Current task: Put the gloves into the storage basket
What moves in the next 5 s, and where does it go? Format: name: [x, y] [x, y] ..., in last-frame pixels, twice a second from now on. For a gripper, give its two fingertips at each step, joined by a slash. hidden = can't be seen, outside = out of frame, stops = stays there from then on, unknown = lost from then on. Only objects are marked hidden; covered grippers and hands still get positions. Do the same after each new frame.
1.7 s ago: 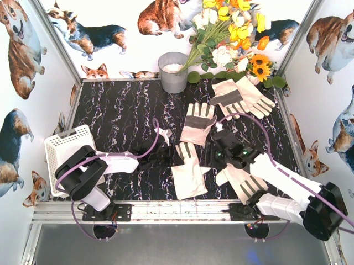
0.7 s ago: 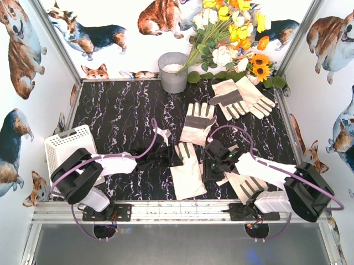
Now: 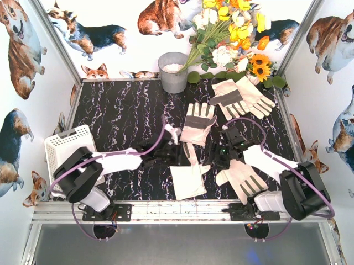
cream work glove: [187, 172] [187, 172] [185, 171] [183, 170] [180, 167] [177, 163] [176, 160] [175, 158] [173, 157] [172, 156] [167, 154]
robot's left gripper: [188, 164]/[190, 164] [194, 168]/[196, 168] [193, 169]/[195, 169] [188, 161]/[190, 162] [184, 157]/[193, 161] [181, 157]/[193, 162] [181, 156]/[195, 160] [183, 155]/[189, 158] [178, 156]/[181, 157] [176, 155]/[182, 157] [176, 154]/[176, 154]
robot's right gripper: [204, 165]/[212, 168] [203, 163]/[210, 166] [201, 164]/[206, 167] [202, 166]/[202, 166] [195, 158]/[195, 159] [191, 152]/[191, 152] [189, 149]/[189, 149] [189, 148]/[189, 148] [187, 148]/[187, 149] [186, 149]/[186, 149] [184, 149]/[184, 149]

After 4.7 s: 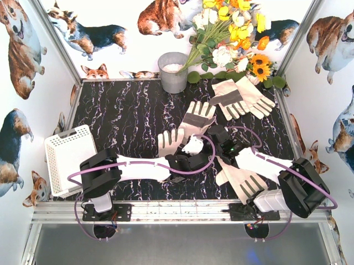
cream work glove: [171, 156] [165, 152] [159, 149] [152, 145] [121, 137] [83, 142] [74, 155] [71, 159] [69, 160] [78, 159] [84, 158]
white perforated storage basket: [74, 161] [74, 161] [74, 161] [74, 161] [74, 161] [74, 161] [74, 161] [73, 160] [74, 159] [82, 156] [87, 155]
robot's left gripper: [177, 155]/[180, 156] [174, 155]/[174, 155] [168, 148]/[168, 148] [156, 142]/[157, 142] [128, 131]/[128, 131] [86, 131]/[86, 132] [81, 148]/[81, 148] [81, 154]/[81, 154] [78, 160]/[78, 161] [85, 159]/[86, 159] [94, 158]/[95, 158]
robot's right gripper: [186, 149]/[186, 150] [182, 147]/[186, 152] [191, 138]/[201, 147] [203, 137]/[213, 146] [206, 138]/[215, 147] [207, 138]/[216, 147] [209, 137]/[217, 147] [211, 135]/[218, 144] stops

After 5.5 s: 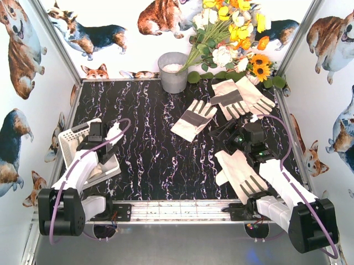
cream work glove with gray band: [194, 120] [194, 120] [194, 120] [194, 120] [194, 120] [194, 120] [194, 120] [194, 120] [194, 120] [192, 122] [181, 141]
robot's left gripper: [89, 147]/[101, 157] [86, 142]/[102, 151] [89, 144]/[97, 145] [91, 141]/[96, 141] [93, 142]/[97, 143] [87, 143]/[95, 143] [78, 127]/[97, 125] [91, 132]/[109, 127] [92, 128]/[110, 123] [99, 127]/[114, 124] [133, 129]/[145, 131]
robot's right gripper: [210, 133]/[217, 142] [210, 133]/[217, 142] [211, 133]/[219, 142] [211, 135]/[219, 143] [211, 133]/[219, 142] [212, 134]/[220, 142] [215, 133]/[227, 139] [203, 124]/[213, 131] [201, 123]/[207, 128] [203, 125]/[203, 125] [186, 141]/[186, 141]

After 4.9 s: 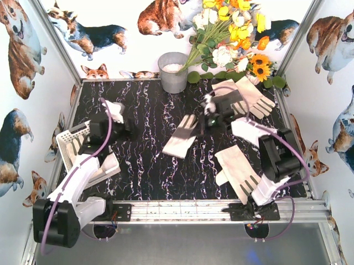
cream work glove with gray band: [183, 136] [173, 173] [177, 169] stops
cream work glove: [240, 174] [240, 174] [240, 174] [240, 174] [240, 174] [240, 174] [239, 173] [238, 173] [236, 172] [218, 138] [200, 120]
robot's left gripper: [128, 127]/[141, 130] [156, 153]/[162, 153] [165, 165]/[171, 164] [171, 166]/[174, 166] [169, 167]/[176, 166] [166, 141]/[181, 145] [123, 130]/[141, 130] [116, 140]/[134, 140] [115, 140]/[133, 140] [140, 134]/[155, 138] [179, 127]/[195, 137]
robot's right gripper: [190, 135]/[191, 135] [185, 167]/[185, 167] [196, 170]/[196, 170] [191, 169]/[191, 169] [191, 167]/[199, 169] [203, 138]/[212, 141] [217, 146]/[229, 148] [217, 161]/[226, 161] [221, 160]/[221, 160] [216, 122]/[216, 122] [200, 108]/[200, 108]

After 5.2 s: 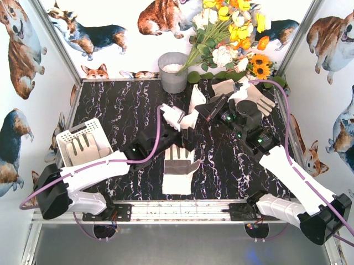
cream work glove: [191, 118] [187, 122] [179, 138] [172, 162] [172, 166] [172, 167] [172, 158] [173, 159] [174, 163] [174, 165] [174, 167]
robot's left gripper: [184, 124]/[201, 134] [188, 123]/[192, 125] [176, 133]/[176, 133] [174, 153]/[174, 153] [175, 158]/[175, 158] [174, 154]/[177, 159] [163, 155]/[166, 159] [164, 160]/[164, 160] [165, 163]/[165, 163] [167, 167]/[167, 167] [167, 168]/[167, 168]
robot's right gripper: [197, 107]/[197, 107] [195, 110]/[195, 110] [199, 115]/[210, 116] [187, 141]/[192, 129] [180, 157]/[180, 145] [177, 155]/[177, 155] [179, 145]/[179, 145] [181, 155]/[181, 153] [178, 160]/[178, 156] [175, 162]/[175, 157] [173, 160]/[173, 154]

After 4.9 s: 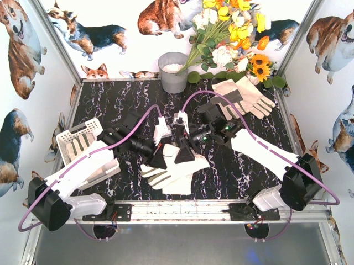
cream work glove: [174, 167] [173, 165] [181, 140] [176, 111] [166, 102] [168, 109] [171, 121] [172, 130] [174, 142] [178, 159] [178, 163]
robot's left gripper: [167, 168]/[167, 168] [165, 162]/[167, 165] [145, 131]/[160, 136] [153, 124]/[161, 123] [163, 113]/[167, 116] [163, 114]/[163, 114] [165, 127]/[165, 127] [165, 133]/[165, 133] [168, 144]/[168, 144] [172, 160]/[172, 160] [172, 163]/[172, 163]
robot's right gripper: [174, 162]/[174, 154] [172, 156]/[172, 156] [183, 133]/[183, 133] [183, 102]/[183, 102] [175, 95]/[175, 95] [178, 105]/[178, 105] [178, 122]/[179, 121] [181, 126]/[181, 126] [184, 141]/[185, 141] [188, 158]/[188, 158] [188, 161]/[188, 161]

